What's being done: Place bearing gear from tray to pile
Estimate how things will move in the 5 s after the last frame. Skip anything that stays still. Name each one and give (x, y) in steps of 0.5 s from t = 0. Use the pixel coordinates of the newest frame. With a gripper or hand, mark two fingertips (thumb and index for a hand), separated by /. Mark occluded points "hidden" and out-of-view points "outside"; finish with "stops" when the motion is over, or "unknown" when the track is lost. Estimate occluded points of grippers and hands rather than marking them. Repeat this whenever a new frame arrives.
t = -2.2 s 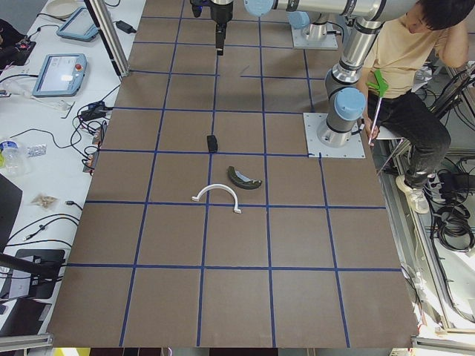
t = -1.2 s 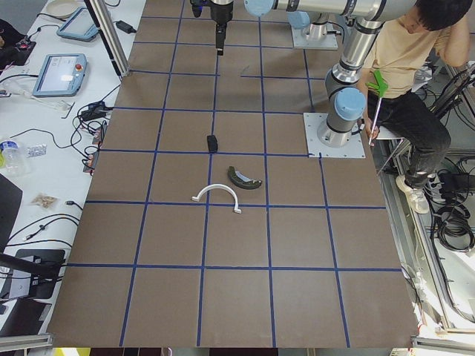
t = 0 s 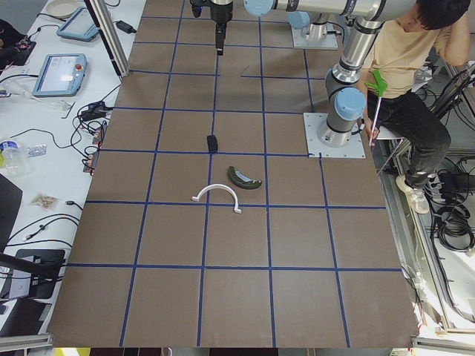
small black bearing gear: hidden hidden hidden hidden hidden (211, 41) (220, 58) (229, 74) (233, 81) stops
robot's left gripper: (220, 56)/(222, 41) (220, 56)/(222, 41) (220, 56)/(222, 41) (220, 55)/(222, 41) (220, 55)/(222, 40) (220, 55)/(222, 40) (220, 55)/(222, 41) (220, 55)/(222, 41) (221, 57)/(223, 43) (229, 62)/(230, 48) (233, 73)/(233, 61)
robot's right gripper: outside outside outside outside (201, 17)/(201, 15) (211, 43)/(212, 41) (223, 67)/(224, 64) (232, 78)/(232, 75) (227, 78)/(229, 70) (216, 49)/(219, 39) (216, 23)/(216, 14)

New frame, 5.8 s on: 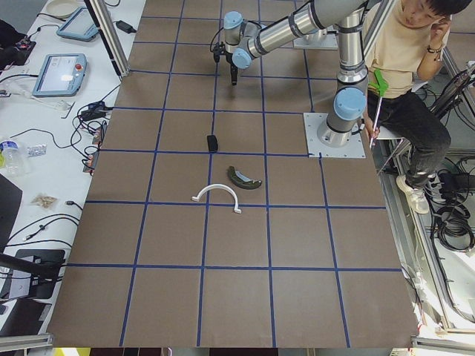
small black bearing gear: (233, 81) (233, 81) (233, 81) (233, 84) (232, 96) (231, 108) (233, 120) (236, 133) (238, 146) stops
robot's left gripper: (234, 86)/(234, 74) (235, 88)/(235, 77) (234, 88)/(234, 77) (233, 84)/(233, 81) (232, 84)/(232, 80) (231, 106)/(230, 102) (235, 138)/(235, 134) (237, 149)/(237, 144) (238, 151)/(238, 145) (232, 151)/(234, 135) (218, 123)/(220, 107)

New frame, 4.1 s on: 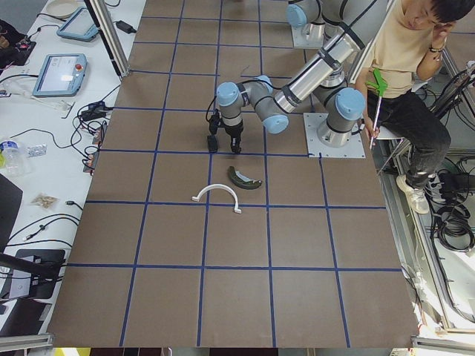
small black bearing gear: hidden hidden hidden hidden hidden (216, 36) (220, 51) (225, 70) (227, 80) stops
hand on the left: (378, 131)/(373, 139) (378, 131)/(373, 139) (378, 130)/(374, 138) (388, 125)/(385, 133) (397, 119)/(396, 128) (397, 88)/(401, 99) outside outside outside outside (465, 89)/(465, 96)
hand on the right: (437, 27)/(446, 21) (438, 27)/(448, 19) (437, 28)/(447, 20) (420, 58)/(423, 56) (403, 87)/(400, 91) (412, 87)/(410, 96) (420, 67)/(416, 77) (426, 41)/(421, 52) outside outside outside
robot's left gripper: (237, 153)/(238, 143) (229, 146)/(231, 130) (216, 111)/(219, 95) (224, 70)/(228, 57) (227, 62)/(226, 47) (229, 62)/(229, 47) (230, 62)/(230, 47) (229, 60)/(229, 45) (228, 59)/(228, 44) (229, 62)/(229, 47) (226, 69)/(225, 55)
robot's right gripper: outside outside outside outside (220, 14)/(220, 13) (218, 33)/(219, 32) (220, 57)/(221, 56) (227, 77)/(228, 75) (228, 83)/(230, 80) (219, 68)/(224, 60) (215, 32)/(218, 23)

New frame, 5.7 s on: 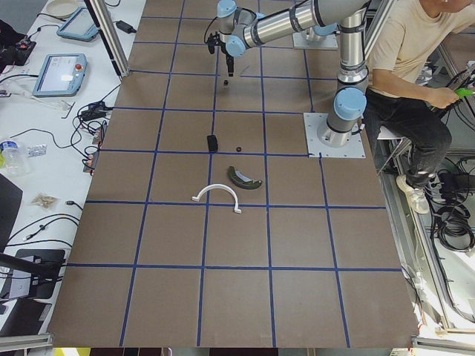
small black bearing gear: (226, 82) (226, 82) (226, 82) (226, 82) (225, 82) (228, 85) (232, 108) (236, 137) (239, 151) (240, 154) (241, 156)
hand on the left: (456, 94)/(455, 102) (450, 99)/(449, 105) (453, 97)/(453, 104) (457, 95)/(458, 103) (465, 95)/(467, 103) outside outside outside outside outside outside
robot's left gripper: (231, 77)/(230, 65) (229, 84)/(228, 72) (226, 87)/(226, 75) (225, 87)/(225, 79) (225, 85)/(225, 82) (227, 87)/(227, 84) (233, 107)/(234, 103) (236, 142)/(236, 138) (238, 154)/(239, 150) (239, 157)/(239, 149) (232, 152)/(234, 136)

